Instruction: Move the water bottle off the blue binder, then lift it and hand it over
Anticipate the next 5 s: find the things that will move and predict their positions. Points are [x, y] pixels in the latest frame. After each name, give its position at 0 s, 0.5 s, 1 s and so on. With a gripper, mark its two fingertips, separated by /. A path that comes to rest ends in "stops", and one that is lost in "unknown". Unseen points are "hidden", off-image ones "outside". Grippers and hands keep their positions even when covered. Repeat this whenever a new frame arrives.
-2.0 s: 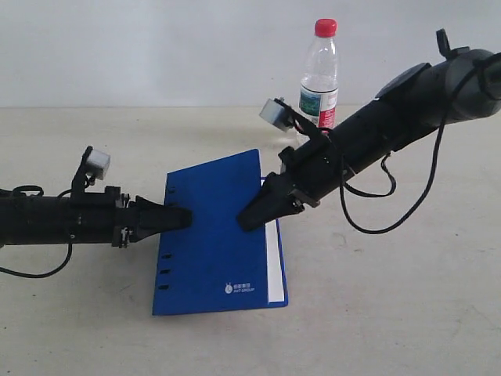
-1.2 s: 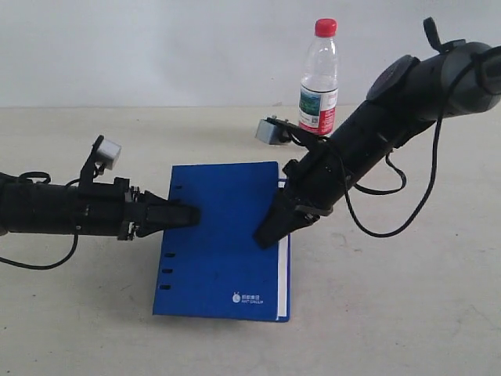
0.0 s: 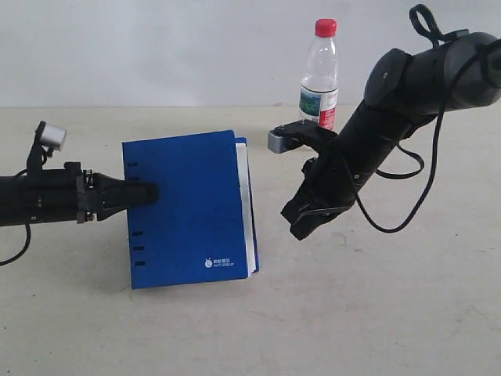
blue binder: [189, 210] [146, 167] [103, 116] [57, 146] [72, 264] [60, 262] [58, 267] [56, 267] [66, 254] [140, 193] [285, 44]
robot's left gripper: [153, 190]/[158, 192] [124, 95]/[129, 102] [101, 56]/[107, 65] [11, 51]/[22, 64] [33, 205]/[42, 222] [30, 192]/[42, 204] [28, 203]/[40, 216] [28, 204]/[40, 217] [31, 169]/[43, 178] [110, 132]/[117, 139] outside
robot's right gripper: [295, 233]/[296, 233] [295, 209]/[295, 209] [295, 148]/[295, 148] [303, 9]/[303, 9] [477, 224]/[477, 224] [379, 160]/[379, 160] [430, 90]/[430, 90] outside outside [451, 199]/[451, 199] [455, 198]/[455, 198]

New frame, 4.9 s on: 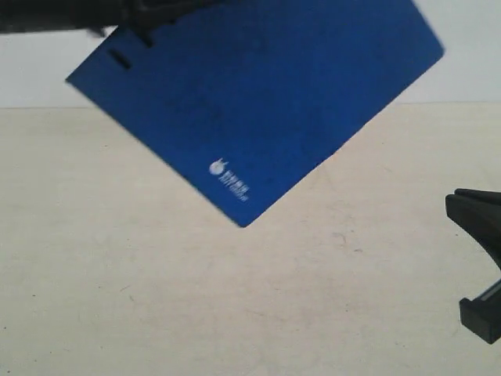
blue binder: [260, 55] [387, 0] [427, 0] [420, 0] [383, 0] hidden hidden [333, 0] [330, 0] [326, 0] [338, 0]
robot's right gripper: [455, 198]/[455, 198] [456, 198]/[456, 198] [454, 199]/[454, 199] [454, 199]/[454, 199] [448, 201]/[448, 200] [447, 201]/[447, 201] outside outside outside outside outside

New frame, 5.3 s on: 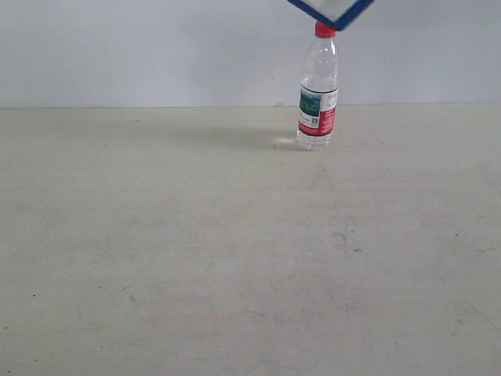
blue binder: [348, 0] hidden [339, 34] [320, 45] [330, 19] [316, 16] [304, 18] [305, 15] [305, 7] [306, 11] [310, 14]

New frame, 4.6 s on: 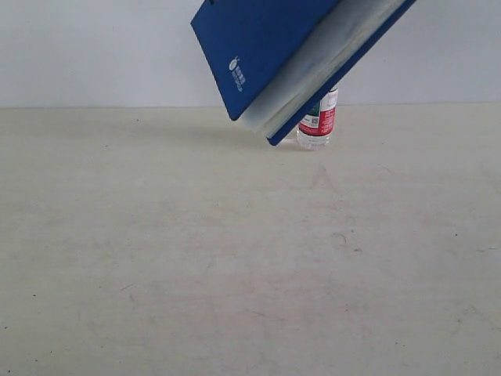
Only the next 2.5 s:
blue binder: [307, 14] [311, 14] [305, 16] [299, 18] [292, 14] [285, 9]

